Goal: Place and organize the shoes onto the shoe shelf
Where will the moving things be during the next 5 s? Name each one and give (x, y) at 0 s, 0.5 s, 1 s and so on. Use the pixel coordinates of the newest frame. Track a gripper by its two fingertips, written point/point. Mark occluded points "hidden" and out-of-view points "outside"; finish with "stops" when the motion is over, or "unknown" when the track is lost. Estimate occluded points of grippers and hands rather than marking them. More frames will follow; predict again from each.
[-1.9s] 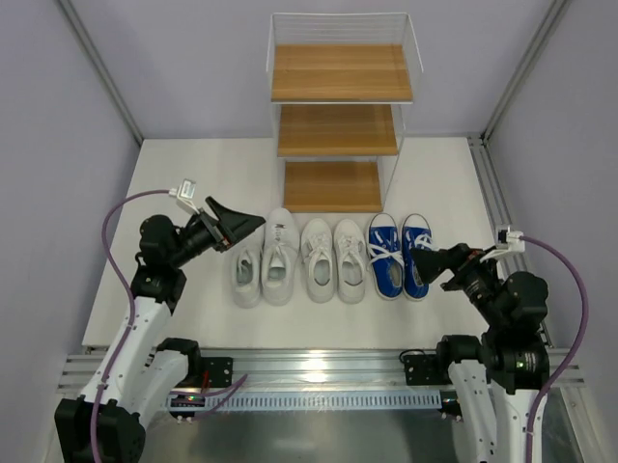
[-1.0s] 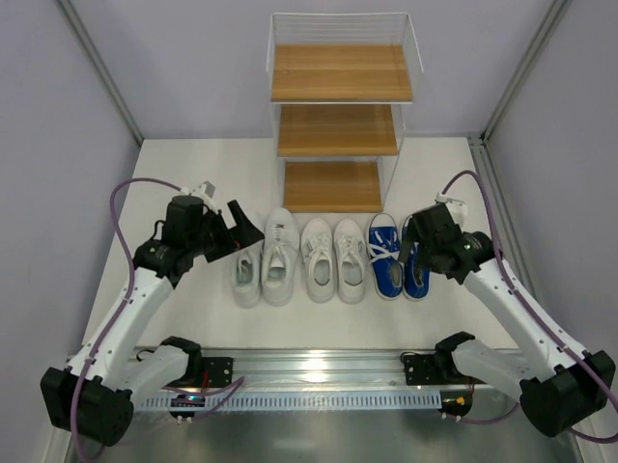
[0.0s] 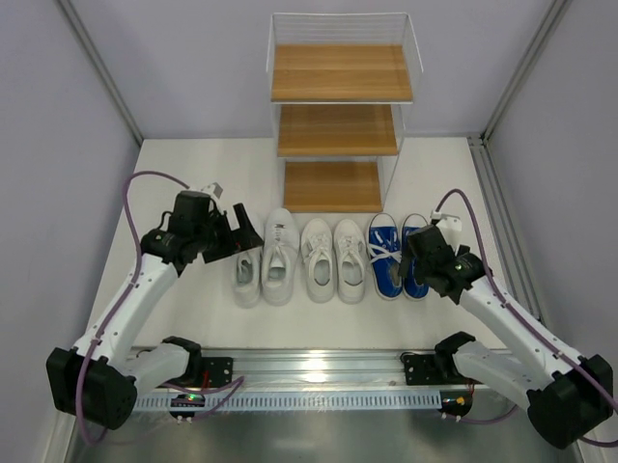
blue sneaker with white laces: (416, 257) (416, 257) (416, 257) (416, 257) (434, 259) (448, 229) (450, 221) (448, 225) stops
robot's left gripper: (233, 252)/(262, 242) (232, 258)/(261, 248) (231, 261)/(261, 251) (231, 264)/(261, 254) (233, 265)/(262, 254) (236, 263)/(264, 252) (239, 258)/(267, 246) stops
robot's right gripper: (409, 268)/(445, 276) (406, 275)/(440, 281) (406, 277)/(426, 280) (413, 278)/(414, 278) (430, 258)/(430, 258) (452, 221)/(453, 222) (456, 213)/(456, 213) (438, 219)/(438, 219) (427, 228)/(452, 228) (405, 241)/(432, 258) (418, 244)/(443, 266)

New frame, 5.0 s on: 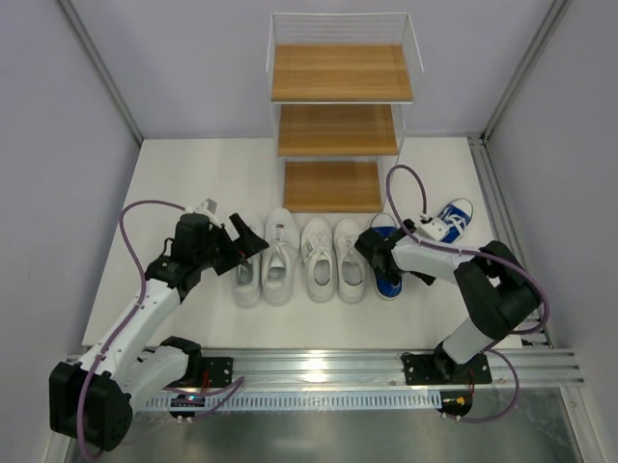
blue sneaker with white laces: (447, 227) (446, 230) (445, 232) (432, 242) hidden (372, 241) (373, 213) (369, 195) (366, 187) (363, 180) (359, 180)
three-tier wood and wire shoe shelf: (339, 120) (339, 120) (339, 120) (339, 120) (339, 120) (339, 120) (339, 120) (340, 119) (344, 115) (348, 111) (349, 110)
robot's right gripper: (419, 244)/(443, 266) (415, 234)/(437, 255) (425, 243)/(426, 243) (419, 245)/(420, 245) (423, 240)/(424, 240) (383, 242)/(384, 242) (370, 211)/(370, 210) (368, 196)/(368, 196) (356, 182)/(357, 182) (356, 174)/(356, 173) (366, 178)/(375, 174)

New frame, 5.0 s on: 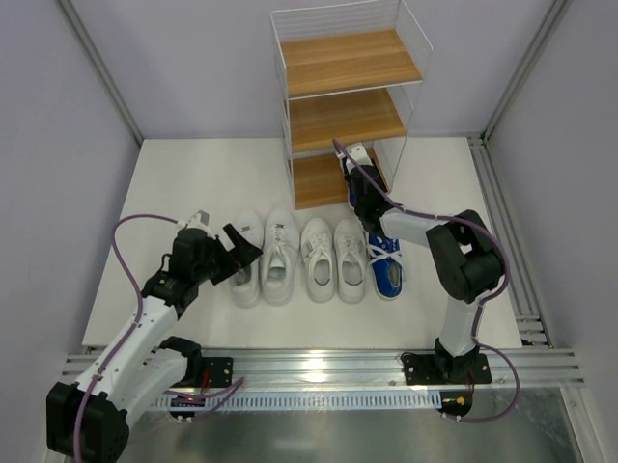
robot's right gripper: (366, 179)/(376, 176) (349, 191)/(363, 187) (359, 200)/(372, 199) (365, 199)/(367, 199) (378, 192)/(380, 192) (369, 196)/(376, 194) (373, 200)/(390, 198) (375, 258)/(395, 259) (384, 271)/(405, 275) (383, 279)/(398, 283) (392, 278)/(394, 278)

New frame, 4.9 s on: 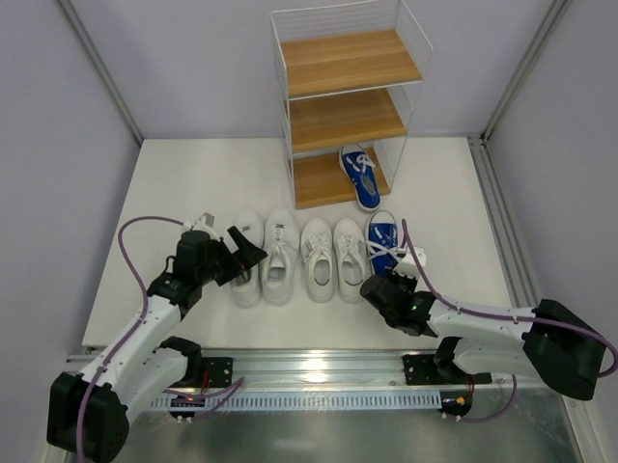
blue sneaker with white laces: (384, 253) (389, 257) (392, 239) (363, 215) (337, 195) (329, 189) (329, 187) (330, 183) stops
robot's right gripper: (392, 278)/(394, 278) (403, 271)/(405, 271) (408, 253)/(410, 253) (371, 229)/(372, 229) (351, 201)/(353, 202) (337, 192)/(338, 192) (341, 192)/(342, 192) (338, 185)/(344, 186) (327, 187)/(344, 190) (323, 219)/(345, 216) (332, 265)/(364, 265)

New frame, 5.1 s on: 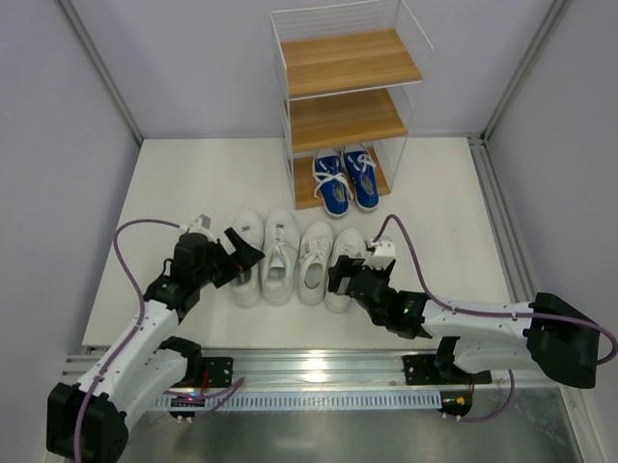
small white sneaker: (344, 270) (344, 270) (344, 270) (353, 266) (360, 262) (359, 261) (357, 260) (356, 258) (366, 240) (377, 192) (384, 136)
robot's right gripper: (331, 269)/(363, 270) (323, 277)/(356, 279) (329, 288)/(363, 289) (345, 290)/(379, 293) (356, 283)/(389, 280) (354, 279)/(385, 273) (366, 274)/(375, 273) (368, 269)/(370, 269) (380, 254)/(382, 253) (393, 198)/(395, 198) (398, 146)/(401, 145)

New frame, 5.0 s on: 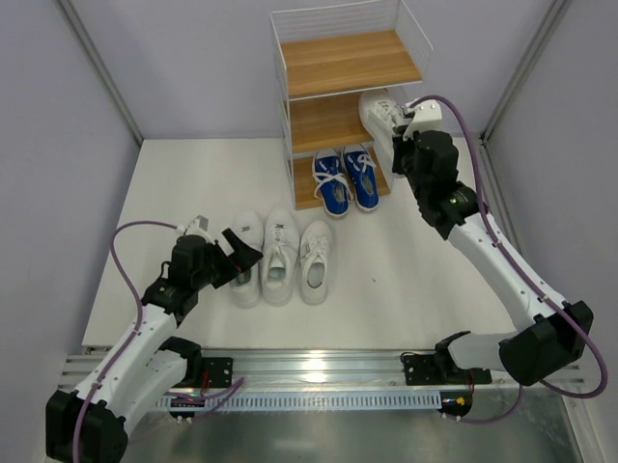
small white sneaker: (384, 131) (381, 120) (375, 118) stops
small white sneaker: (316, 262) (316, 262) (316, 262) (316, 262) (316, 262) (316, 262) (316, 262) (316, 262) (322, 260) (333, 257) (334, 257)
robot's right gripper: (398, 143)/(401, 143) (388, 121)/(391, 121) (383, 123)/(386, 123) (385, 118)/(388, 118) (371, 117)/(395, 117) (387, 151)/(415, 151) (327, 275)/(349, 264) (296, 291)/(322, 283) (306, 289)/(326, 288) (336, 281)/(352, 280) (331, 282)/(357, 275)

